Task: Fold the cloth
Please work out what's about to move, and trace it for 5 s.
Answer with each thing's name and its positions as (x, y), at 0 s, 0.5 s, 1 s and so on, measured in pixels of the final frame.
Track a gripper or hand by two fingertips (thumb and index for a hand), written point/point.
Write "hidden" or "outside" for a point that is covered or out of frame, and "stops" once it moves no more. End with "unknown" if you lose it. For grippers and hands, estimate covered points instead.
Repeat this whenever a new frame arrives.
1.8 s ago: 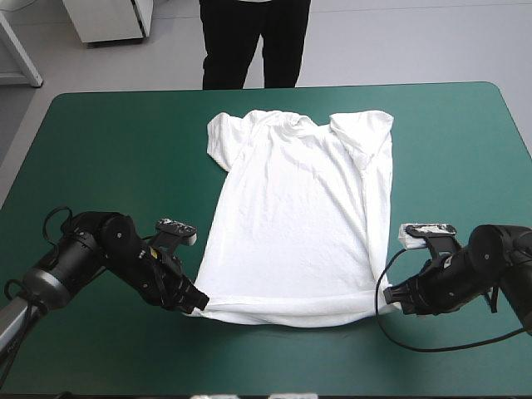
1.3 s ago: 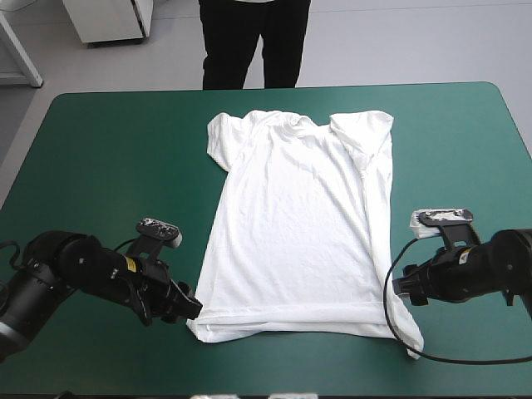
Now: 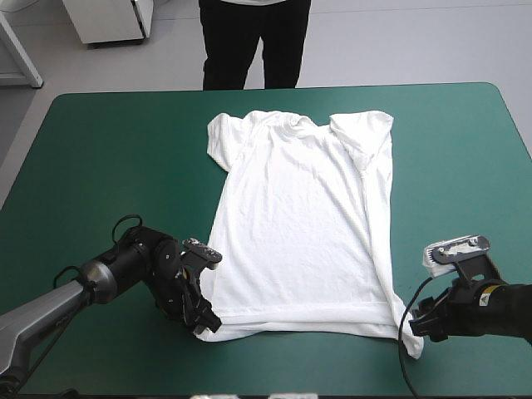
white T-shirt: (299, 225) (299, 225) (299, 225) (299, 225) (299, 223) (297, 192) (293, 152) (290, 115) (288, 61) (288, 28) (291, 77)
left gripper: (190, 330)/(208, 326) (191, 328)/(204, 326) (193, 327)/(200, 326) (194, 326)/(198, 326) (194, 315)/(198, 315) (174, 219)/(179, 217) (118, 88)/(122, 84) (64, 22)/(68, 18) outside outside outside
right gripper: (436, 338)/(423, 304) (422, 346)/(422, 329) (408, 353)/(422, 354) (409, 352)/(419, 356) (407, 323)/(411, 325) (424, 229)/(427, 228) (443, 156)/(446, 153) outside outside outside outside

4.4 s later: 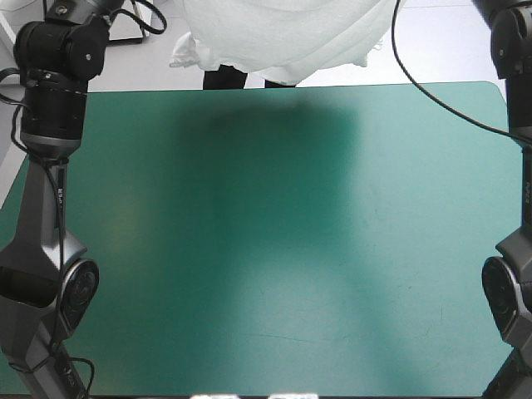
white T-shirt: (287, 18) (290, 67) (294, 115) (294, 168) (293, 208) (293, 228) (293, 234) stops
left gripper: outside outside (184, 169)/(188, 166) (174, 235)/(178, 232) (166, 306)/(170, 304) (158, 327)/(171, 311) (160, 271)/(179, 247) (176, 212)/(197, 207) (189, 201)/(205, 206) (198, 205)/(205, 207) (200, 203)/(205, 204)
right gripper: outside outside (407, 170)/(411, 170) (412, 229)/(415, 228) (417, 297)/(420, 295) (417, 327)/(414, 307) (418, 287)/(412, 256) (403, 223)/(413, 205) (383, 196)/(405, 189) (370, 189)/(394, 186) (374, 194)/(387, 192)

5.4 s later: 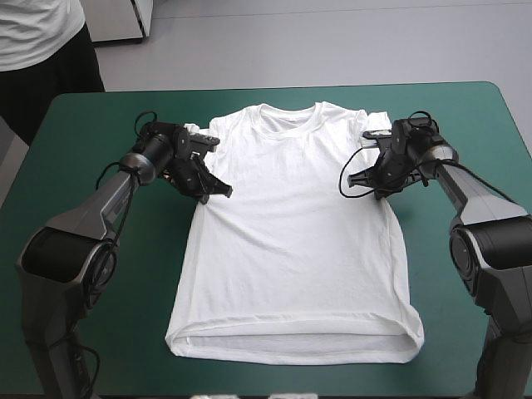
white T-shirt: (293, 234) (289, 190) (285, 145) (288, 106) (300, 105) (306, 121) (297, 169) (294, 193) (292, 228) (293, 236) (293, 237)
left gripper: (201, 202)/(205, 202) (191, 140)/(195, 139) (180, 78)/(185, 76) (178, 26)/(183, 24) (192, 39)/(197, 37) (195, 74)/(199, 72) (196, 137)/(201, 136) (183, 209)/(188, 209) (188, 275)/(193, 274) (173, 280)/(194, 285) (170, 210)/(192, 189)
right gripper: (377, 198)/(382, 196) (385, 141)/(390, 140) (393, 85)/(397, 83) (404, 37)/(408, 36) (409, 46)/(413, 46) (400, 77)/(404, 78) (385, 153)/(389, 154) (384, 224)/(388, 225) (394, 276)/(399, 276) (398, 270)/(427, 267) (401, 217)/(431, 215)
human hand: outside outside outside outside outside outside outside (84, 16)/(88, 22) (93, 17)/(96, 23) (83, 15)/(85, 21) (90, 25)/(92, 33)

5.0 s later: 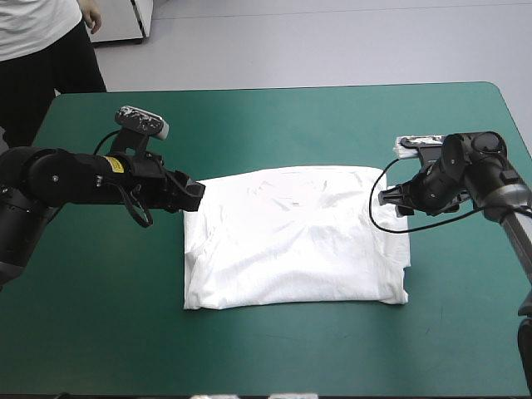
left gripper: (170, 207)/(192, 185) (167, 209)/(190, 185) (165, 212)/(187, 186) (163, 215)/(185, 189) (163, 217)/(185, 191) (153, 218)/(175, 192) (139, 219)/(162, 194) (148, 262)/(168, 236) (167, 285)/(189, 281) (179, 295)/(203, 303) (190, 299)/(195, 301)
right gripper: (401, 214)/(431, 213) (390, 229)/(418, 227) (391, 233)/(403, 233) (380, 230)/(385, 229) (360, 226)/(365, 225) (360, 214)/(374, 210) (366, 198)/(393, 192) (406, 226)/(405, 200) (421, 244)/(413, 213) (423, 246)/(415, 214) (412, 276)/(419, 256)

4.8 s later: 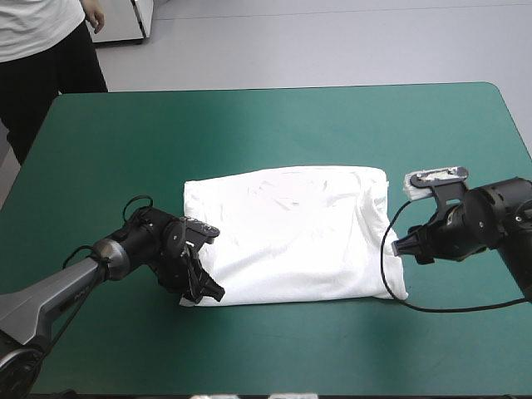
white T-shirt: (291, 236) (291, 236) (291, 236) (292, 234) (292, 231) (290, 220) (288, 209) (285, 199) stops
left gripper: (189, 299)/(194, 301) (191, 299)/(196, 301) (191, 299)/(196, 301) (186, 288)/(191, 289) (181, 276)/(186, 277) (186, 246)/(191, 246) (192, 215)/(197, 215) (198, 186)/(203, 186) (193, 193)/(205, 192) (178, 169)/(202, 167) (207, 173)/(231, 160)
right gripper: (423, 262)/(415, 230) (400, 290)/(423, 283) (392, 289)/(404, 287) (395, 279)/(404, 278) (398, 269)/(403, 268) (388, 239)/(393, 238) (378, 209)/(383, 208) (369, 180)/(375, 179) (364, 177)/(389, 173) (389, 161)/(415, 155) (426, 176)/(420, 145)
human hand: (93, 26)/(95, 33) (93, 24)/(95, 31) (93, 24)/(95, 31) (94, 24)/(95, 30) (94, 23)/(96, 30) (93, 24)/(95, 31) (92, 24)/(94, 32) (91, 24)/(94, 32) (92, 23)/(96, 32) (96, 26)/(106, 35) (84, 8)/(87, 14)

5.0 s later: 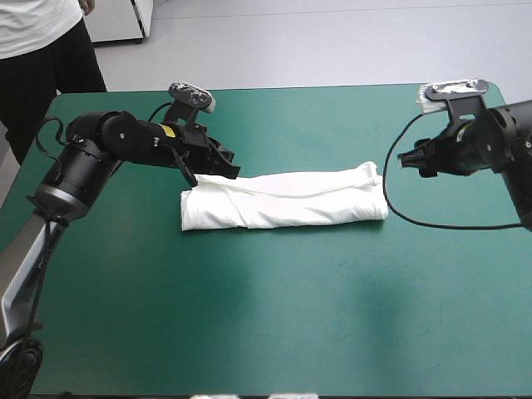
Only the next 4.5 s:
white T-shirt: (285, 199) (285, 199) (285, 199) (285, 199) (284, 199) (282, 197) (279, 190) (276, 185) (253, 187) (240, 190)
left gripper: (205, 172)/(230, 160) (243, 190)/(257, 184) (274, 204)/(278, 204) (274, 204)/(278, 204) (274, 204)/(278, 204) (274, 204)/(278, 204) (274, 204)/(278, 204) (258, 171)/(263, 170) (159, 91)/(163, 88) (119, 81)/(123, 77)
right gripper: (426, 175)/(420, 145) (400, 180)/(411, 168) (377, 185)/(402, 189) (368, 192)/(393, 199) (363, 198)/(379, 201) (357, 186)/(364, 185) (351, 162)/(356, 162) (347, 150)/(351, 152) (298, 148)/(302, 150) (254, 162)/(258, 163)
human hand: (84, 8)/(86, 14) (87, 10)/(94, 17) (90, 13)/(102, 21) (97, 21)/(109, 29) (94, 20)/(107, 28) (93, 20)/(105, 29) (92, 20)/(104, 29) (92, 20)/(105, 29) (96, 9)/(108, 15) outside

